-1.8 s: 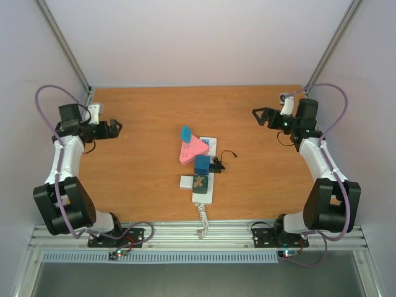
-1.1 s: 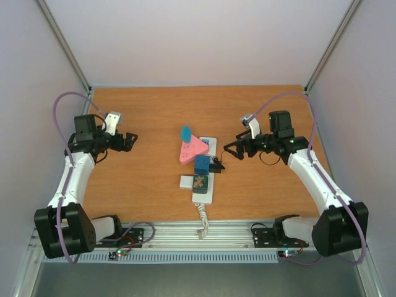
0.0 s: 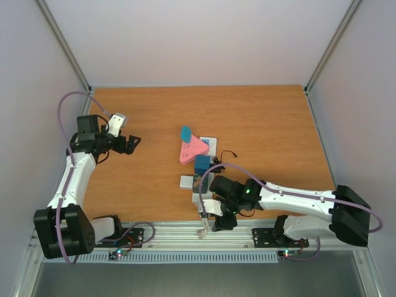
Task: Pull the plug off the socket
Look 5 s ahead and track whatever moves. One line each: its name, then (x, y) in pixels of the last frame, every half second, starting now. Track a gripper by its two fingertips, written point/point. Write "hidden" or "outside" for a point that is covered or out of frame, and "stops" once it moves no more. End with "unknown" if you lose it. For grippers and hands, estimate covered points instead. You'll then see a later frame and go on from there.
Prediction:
white power strip: (205, 170) (205, 168) (205, 162) (204, 150) (204, 150) (204, 150) (204, 150) (204, 151) (204, 151) (203, 153) (198, 159)
white charger plug: (186, 182) (185, 179) (186, 172) (189, 162) (189, 162) (189, 162) (189, 162) (189, 162) (188, 162) (187, 163) (181, 171)
dark green cube adapter: (200, 184) (199, 181) (200, 174) (202, 162) (202, 162) (202, 162) (202, 162) (202, 162) (201, 162) (200, 164) (195, 172)
blue cube adapter: (202, 165) (202, 162) (202, 155) (201, 144) (201, 144) (201, 144) (201, 144) (201, 144) (201, 144) (201, 146) (195, 153)
pink triangular socket adapter: (192, 149) (193, 146) (192, 140) (190, 132) (190, 132) (190, 132) (190, 132) (190, 132) (191, 132) (190, 133) (184, 140)
teal oval plug: (186, 134) (187, 131) (186, 126) (181, 118) (181, 118) (181, 118) (181, 118) (182, 118) (183, 118) (183, 119) (177, 125)
black power adapter with cable: (216, 167) (216, 165) (215, 159) (215, 147) (215, 147) hidden hidden hidden hidden hidden hidden
robot's left gripper: (124, 131)/(142, 140) (124, 131)/(142, 140) (127, 132)/(144, 144) (141, 140)/(154, 156) (152, 150)/(161, 169) (155, 153)/(162, 173) (155, 155)/(162, 175) (159, 158)/(165, 177) (167, 159)/(171, 178) (171, 159)/(172, 177) (176, 164)/(176, 182)
robot's right gripper: (215, 232)/(208, 218) (206, 224)/(202, 213) (206, 211)/(204, 200) (212, 195)/(212, 182) (204, 171)/(204, 155) (202, 167)/(200, 150) (202, 168)/(199, 153) (201, 167)/(198, 154) (200, 168)/(197, 154) (199, 170)/(196, 156) (193, 180)/(189, 166)

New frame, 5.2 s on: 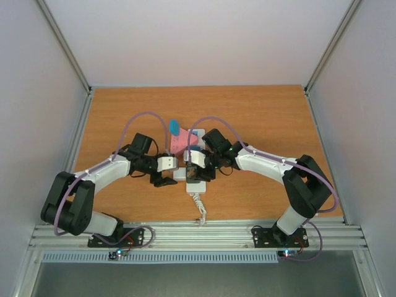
white charger plug: (179, 174) (179, 174) (179, 174) (178, 174) (175, 174) (173, 174) (163, 173) (149, 164) (130, 130) (113, 114) (108, 113)
robot's left gripper: (179, 167)/(178, 183) (179, 168)/(179, 182) (178, 169)/(178, 181) (177, 168)/(176, 180) (174, 168)/(173, 180) (172, 168)/(172, 180) (164, 168)/(164, 179) (148, 161)/(150, 172) (128, 128)/(134, 137) (109, 115)/(118, 118) (103, 113)/(113, 115)

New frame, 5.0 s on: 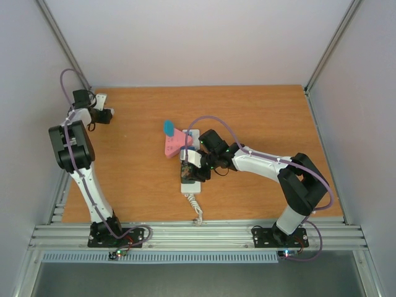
robot's left gripper: (103, 114)/(113, 115) (101, 115)/(114, 117) (98, 110)/(117, 115) (95, 93)/(115, 101) (136, 113)/(146, 130) (171, 144)/(173, 166) (187, 161)/(187, 181) (189, 166)/(188, 183) (189, 168)/(188, 182) (184, 170)/(183, 184) (183, 171)/(182, 185)
robot's right gripper: (188, 180)/(185, 167) (188, 181)/(185, 166) (192, 187)/(189, 170) (195, 182)/(193, 162) (203, 170)/(203, 152) (206, 178)/(206, 162) (205, 181)/(204, 161) (203, 190)/(201, 169) (197, 190)/(194, 169) (193, 193)/(191, 172) (191, 193)/(189, 173)

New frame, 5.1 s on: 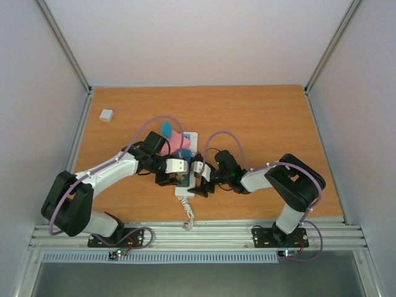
dark green cube adapter: (183, 178) (181, 178) (181, 178) (178, 175) (173, 170) (154, 150) (136, 131) (123, 118) hidden hidden hidden
robot's left gripper: (183, 171)/(182, 185) (182, 170)/(181, 184) (182, 170)/(180, 184) (183, 168)/(182, 182) (171, 163)/(171, 177) (152, 142)/(155, 156) (134, 125)/(141, 136) (114, 108)/(123, 120) (114, 101)/(122, 112) (119, 102)/(126, 113) (123, 101)/(130, 111)

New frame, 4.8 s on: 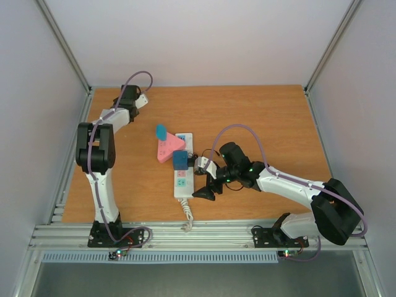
robot's left gripper: (123, 99)/(129, 110) (123, 105)/(129, 115) (124, 106)/(131, 117) (127, 111)/(135, 124) (127, 106)/(139, 121) (127, 103)/(142, 120) (141, 110)/(153, 130) (167, 139)/(170, 159) (173, 142)/(176, 162) (174, 148)/(176, 166) (178, 152)/(178, 171)
robot's right gripper: (195, 198)/(191, 174) (195, 198)/(192, 174) (195, 198)/(192, 174) (195, 198)/(192, 174) (193, 194)/(190, 170) (194, 185)/(192, 160) (200, 170)/(198, 149) (200, 173)/(197, 155) (196, 167)/(194, 153) (195, 168)/(194, 160) (195, 170)/(194, 164)

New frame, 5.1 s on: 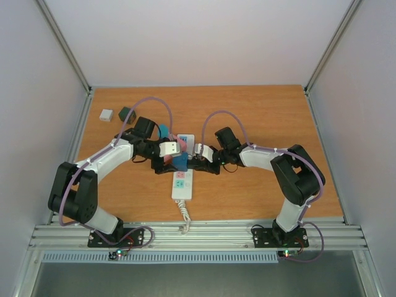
teal oval plug: (163, 132) (164, 133) (164, 134) (163, 135) (166, 135) (169, 134) (171, 134) (170, 133) (168, 132) hidden (168, 132)
black power adapter with cable: (194, 163) (193, 164) (193, 166) (194, 167) (196, 167) (199, 166) (200, 166) (205, 166) (211, 166) (211, 158) (209, 150)
robot's left gripper: (179, 152)/(179, 171) (187, 154)/(186, 171) (186, 155)/(185, 174) (186, 158)/(185, 172) (188, 157)/(186, 171) (190, 156)/(188, 171) (191, 156)/(189, 170) (191, 155)/(189, 170) (187, 154)/(186, 170) (186, 138)/(187, 160) (191, 129)/(191, 154)
robot's right gripper: (195, 170)/(194, 164) (195, 171)/(194, 165) (195, 172)/(194, 166) (195, 173)/(194, 167) (199, 172)/(198, 167) (201, 172)/(200, 166) (203, 172)/(202, 166) (212, 172)/(211, 167) (214, 171)/(213, 165) (214, 164)/(214, 159) (211, 152)/(211, 147)

